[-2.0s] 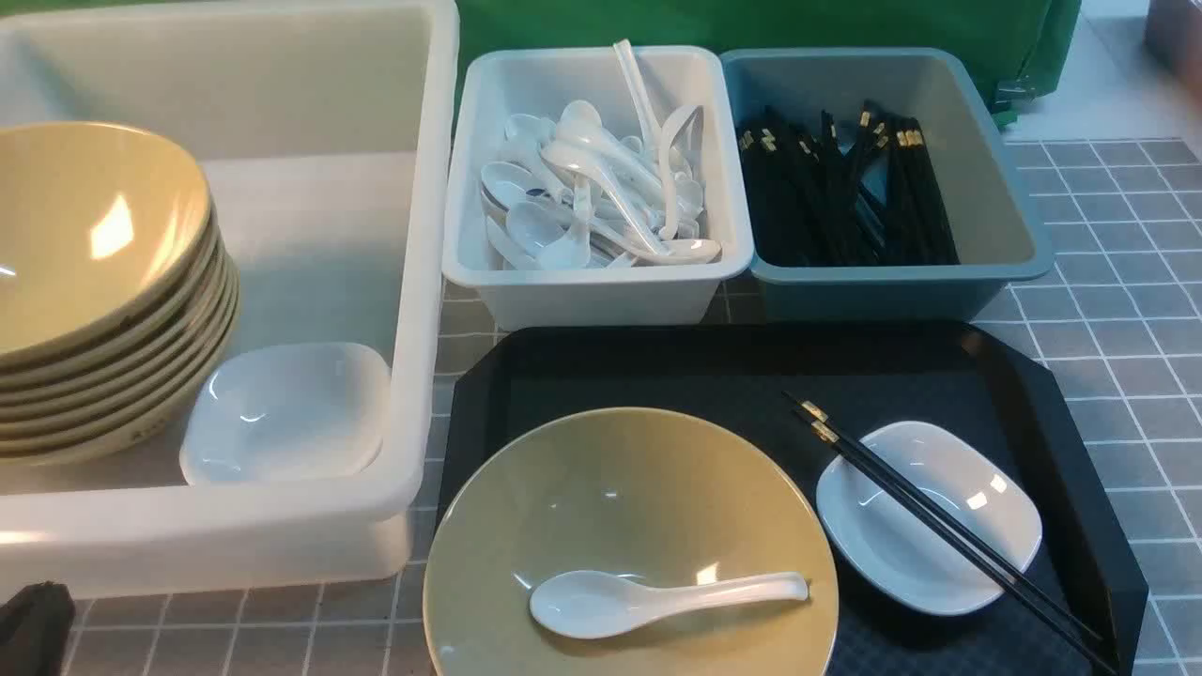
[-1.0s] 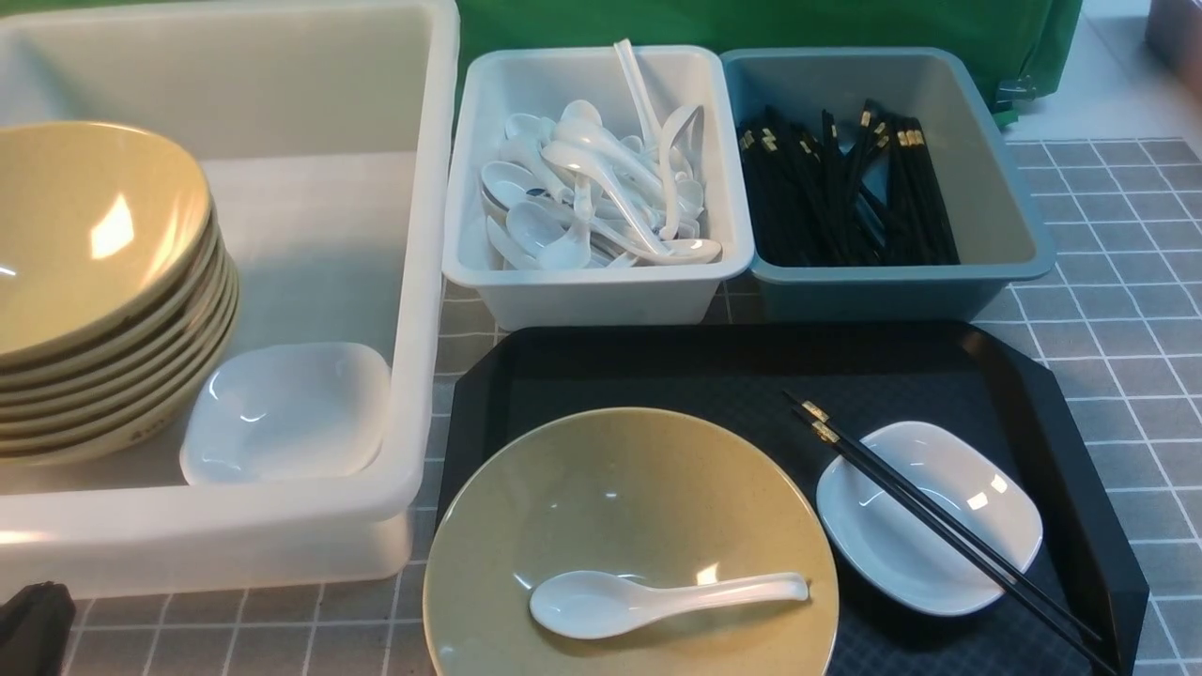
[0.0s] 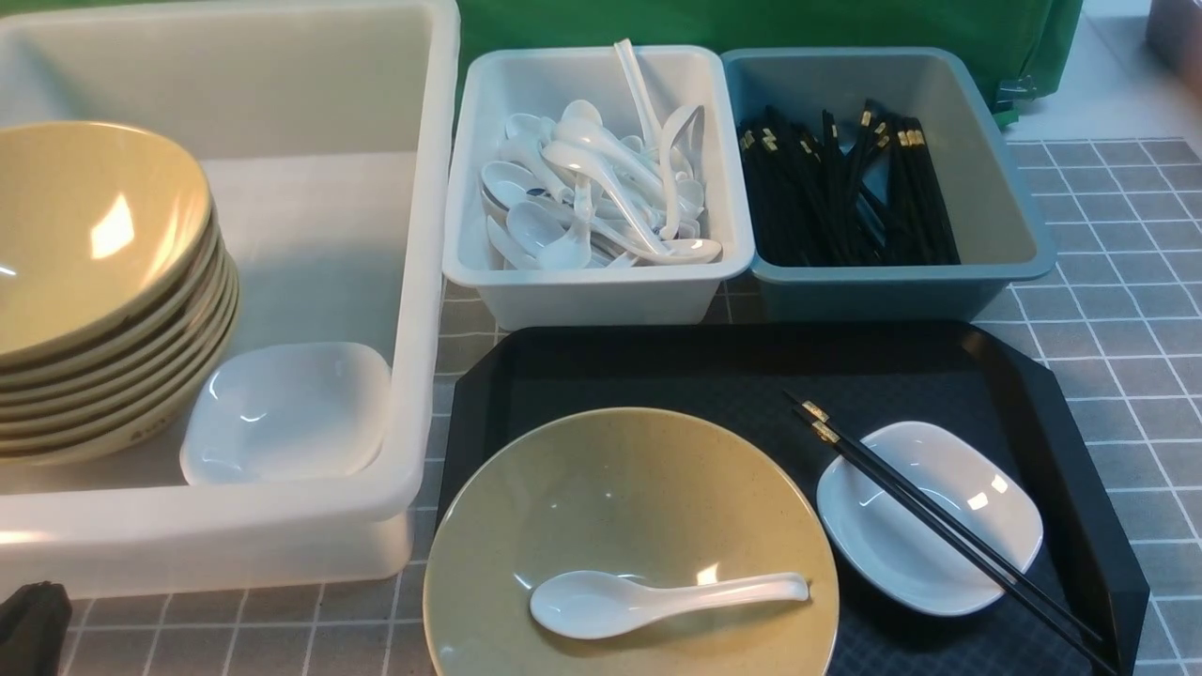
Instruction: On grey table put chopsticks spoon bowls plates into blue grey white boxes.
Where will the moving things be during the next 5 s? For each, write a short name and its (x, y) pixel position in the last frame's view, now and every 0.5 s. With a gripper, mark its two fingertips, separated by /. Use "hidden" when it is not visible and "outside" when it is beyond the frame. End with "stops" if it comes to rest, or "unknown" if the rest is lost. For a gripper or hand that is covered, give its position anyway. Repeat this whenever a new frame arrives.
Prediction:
pair of black chopsticks: (950, 531) (950, 531) (950, 531) (950, 531) (950, 531) (950, 531) (942, 431) (935, 331) (909, 216) (875, 126) (858, 173)
robot's left gripper: (48, 605)/(48, 605) (99, 544)/(99, 544) (79, 495)/(79, 495) (75, 455)/(75, 455) (439, 489)/(439, 489) (638, 519)/(638, 519) (652, 486)/(652, 486) (597, 388)/(597, 388) (722, 66)/(722, 66) (712, 69)/(712, 69) (562, 25)/(562, 25)
robot's right gripper: outside outside outside outside (1027, 537)/(1048, 503) (928, 514)/(974, 463) (920, 540)/(944, 513) (931, 476)/(943, 464) (897, 54)/(915, 52) (863, 139)/(884, 141) (830, 62)/(895, 41)

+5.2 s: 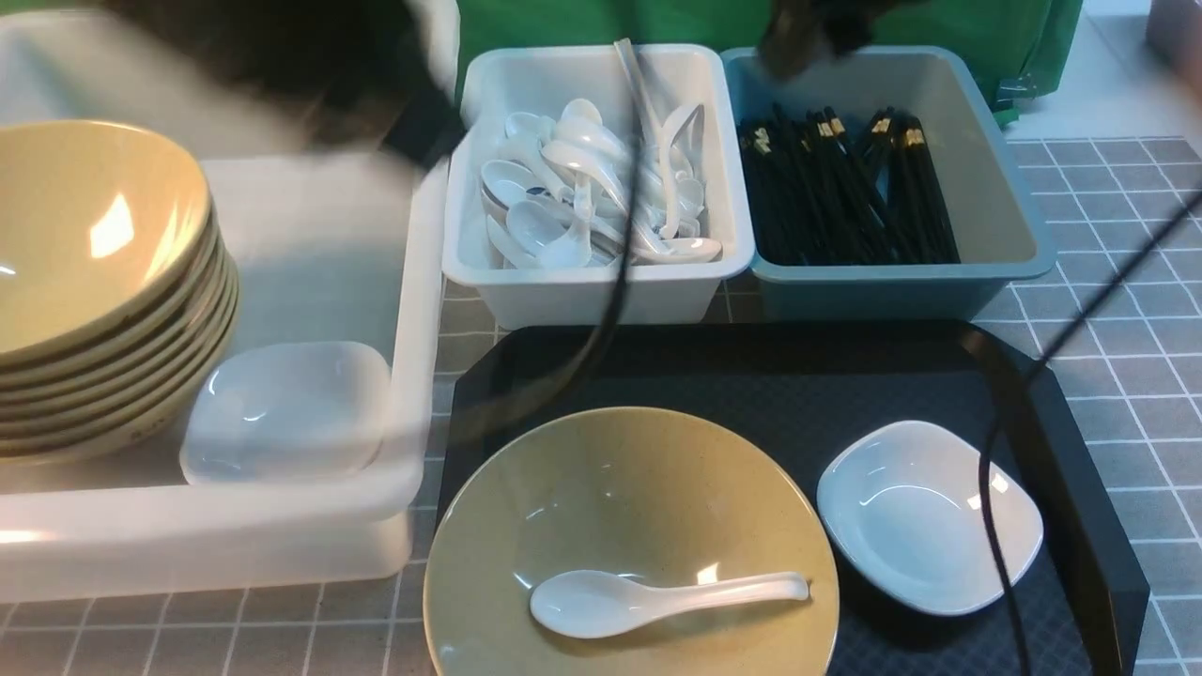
white soup spoon: (655, 601) (655, 601) (645, 587) (641, 383) (623, 93) (646, 140) (654, 163) stops
large yellow bowl: (631, 571) (631, 571) (631, 571) (631, 571) (631, 571) (631, 571) (631, 571) (589, 470) (485, 219) (51, 100) (54, 187)
robot's left gripper: (440, 148)/(440, 148) (268, 554)/(268, 554) (330, 526)/(330, 526) (381, 508)/(381, 508) (451, 162)/(451, 162) (463, 200)/(479, 209) (538, 330)/(596, 388) (603, 459)/(621, 476) (433, 141)/(435, 141) outside outside
robot's right gripper: (761, 84)/(823, 45) (760, 580)/(770, 495) (729, 661)/(720, 589) (704, 428)/(706, 408) (641, 110)/(657, 102) (642, 109)/(718, 79) (742, 159)/(801, 113) (890, 350)/(929, 300) (852, 309)/(855, 304) (817, 289)/(819, 284) (814, 285)/(816, 279)

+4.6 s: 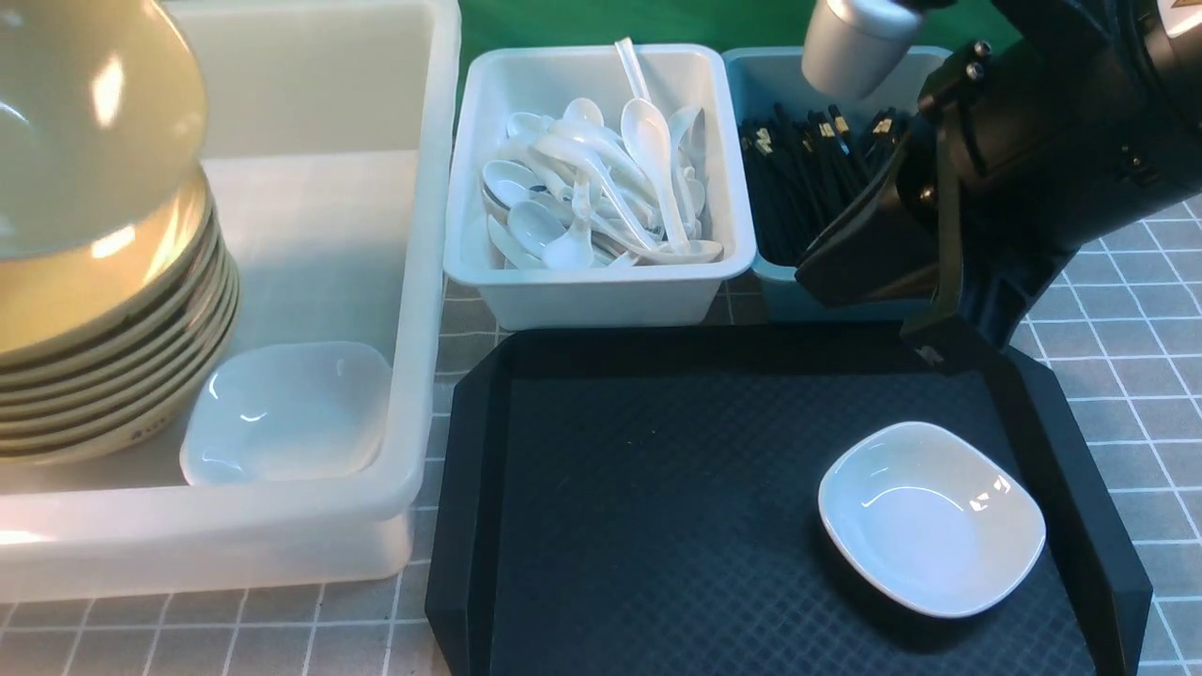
large yellow bowl: (41, 109) (57, 206) (57, 225) stops
small white dish: (930, 518) (930, 518) (930, 518) (930, 518) (936, 527) (943, 539) (624, 312) (332, 265) (275, 359) (292, 388) (288, 396)
robot's left gripper: outside outside outside (645, 238)/(703, 265) (830, 452)/(881, 485) (852, 505)/(875, 519) (666, 191)/(668, 192) (138, 256)/(140, 256) (206, 358)/(208, 358) (153, 340)/(241, 352) outside
robot's right gripper: (816, 288)/(819, 283) (814, 285)/(816, 279) (849, 287)/(852, 281) (1157, 310)/(1164, 303) outside outside (1159, 418)/(1164, 410) (747, 376)/(750, 366) (678, 435)/(681, 424) (683, 435)/(686, 425) (771, 381)/(774, 371)

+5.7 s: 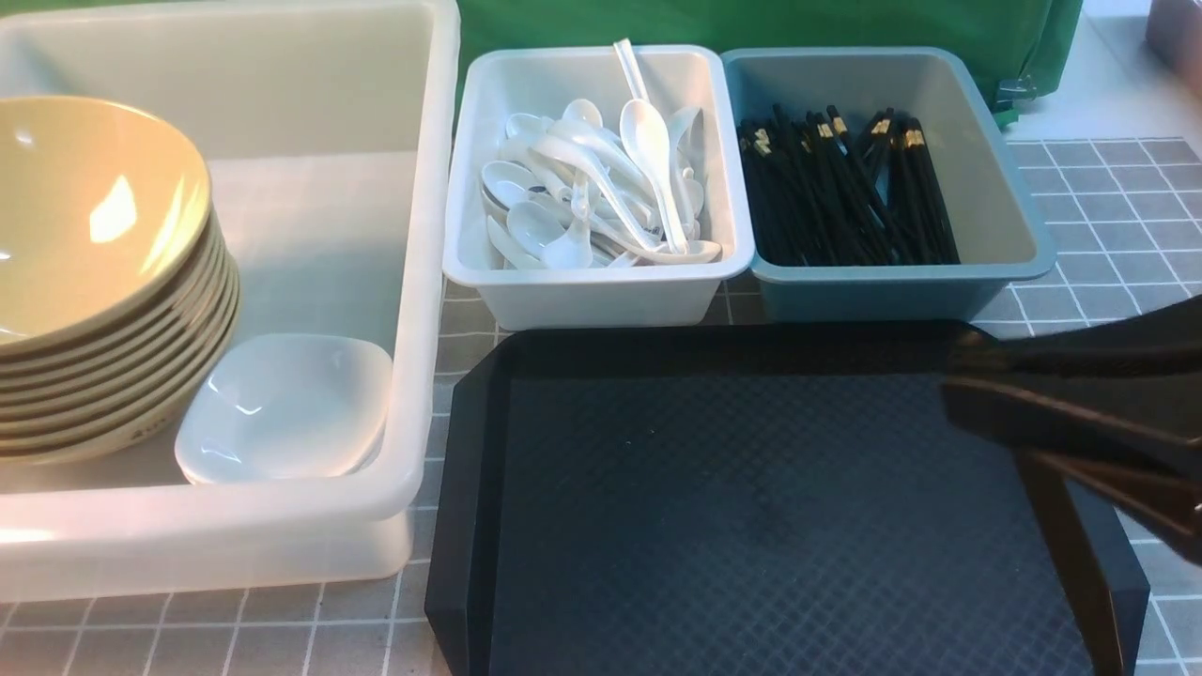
robot's left gripper: outside outside outside outside outside outside outside outside (57, 606)/(57, 606) stops
robot's right gripper: (951, 394)/(956, 383) (956, 388)/(961, 377) (993, 336)/(999, 326) outside outside stops

